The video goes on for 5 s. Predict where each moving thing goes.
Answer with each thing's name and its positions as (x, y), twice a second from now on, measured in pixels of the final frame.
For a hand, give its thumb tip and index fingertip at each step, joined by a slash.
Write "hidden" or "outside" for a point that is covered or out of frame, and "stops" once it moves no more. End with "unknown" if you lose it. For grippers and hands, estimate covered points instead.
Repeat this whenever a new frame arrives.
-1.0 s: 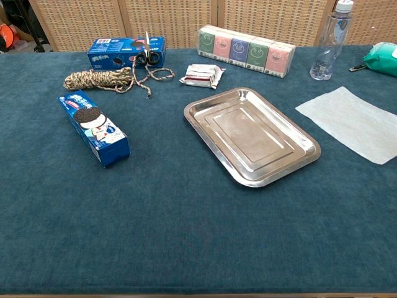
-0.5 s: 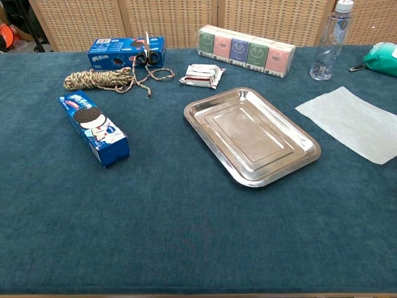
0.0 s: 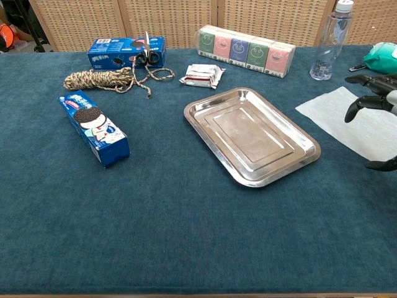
white paper sheet: (359, 122) (359, 122) (359, 122) (359, 122) (358, 120) (356, 118) (342, 101) (280, 57) (267, 92) (259, 125) (252, 131)
right robot hand: (367, 165)/(347, 121) (364, 163)/(347, 128) (374, 167)/(359, 135) (379, 167)/(365, 136) (379, 158)/(372, 142) (376, 146)/(378, 138) (356, 103)/(360, 96) (303, 28)/(306, 18) (285, 91)/(288, 83) (273, 153)/(276, 147) (261, 163)/(264, 157)

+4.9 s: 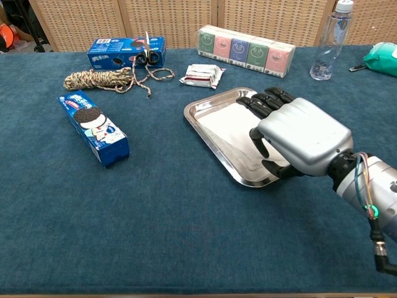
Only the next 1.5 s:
right robot hand: (263, 162)/(267, 156) (251, 166)/(255, 161) (255, 168)/(250, 156) (261, 178)/(230, 138)

